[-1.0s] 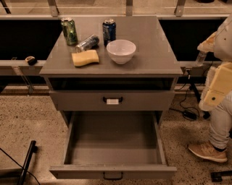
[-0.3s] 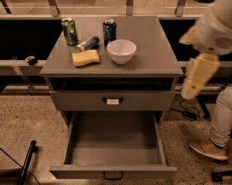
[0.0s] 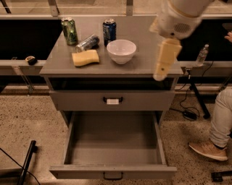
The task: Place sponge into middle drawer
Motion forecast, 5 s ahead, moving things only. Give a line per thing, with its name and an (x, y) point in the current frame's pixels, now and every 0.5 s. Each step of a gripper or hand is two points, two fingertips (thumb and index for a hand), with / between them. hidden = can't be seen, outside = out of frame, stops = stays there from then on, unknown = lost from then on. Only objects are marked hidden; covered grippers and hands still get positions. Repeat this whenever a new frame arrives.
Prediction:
yellow sponge: (86, 58) (86, 58) (86, 58) (86, 58) (86, 58) (86, 58) (86, 58) (85, 59) (84, 61) (86, 51) (85, 44)
silver and blue can: (87, 44) (87, 44) (87, 44) (87, 44) (87, 44) (87, 44) (87, 44) (84, 43) (80, 43) stops
black power cable: (190, 103) (190, 103) (190, 103) (190, 103) (190, 103) (190, 103) (190, 103) (191, 103) (190, 103) (190, 109) (187, 114)
robot gripper: (158, 78)/(151, 30) (133, 63)/(126, 21) (127, 57)/(120, 17) (114, 56)/(109, 19) (106, 59)/(102, 25) (100, 63)/(98, 32) (95, 68)/(93, 38) (90, 68)/(89, 45) (89, 66)/(89, 53) (92, 58)/(91, 44) (92, 52)/(91, 38)
human hand: (225, 37)/(228, 33) outside outside outside outside outside (224, 38)/(226, 33) (220, 43)/(221, 39) (207, 59)/(208, 54) (200, 82)/(199, 78) outside

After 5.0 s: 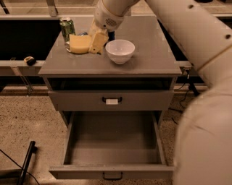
yellow sponge: (85, 44) (81, 57) (84, 73) (97, 103) (104, 122) (107, 124) (116, 130) (118, 136) (120, 143) stops
robot gripper: (92, 52)/(91, 38) (90, 65)/(88, 49) (92, 81)/(90, 65) (104, 110)/(102, 96) (111, 129)/(109, 115) (113, 131)/(112, 117) (120, 138)/(120, 123) (121, 144)/(121, 130) (123, 151)/(123, 137) (122, 151)/(123, 137) (121, 152)/(123, 135)

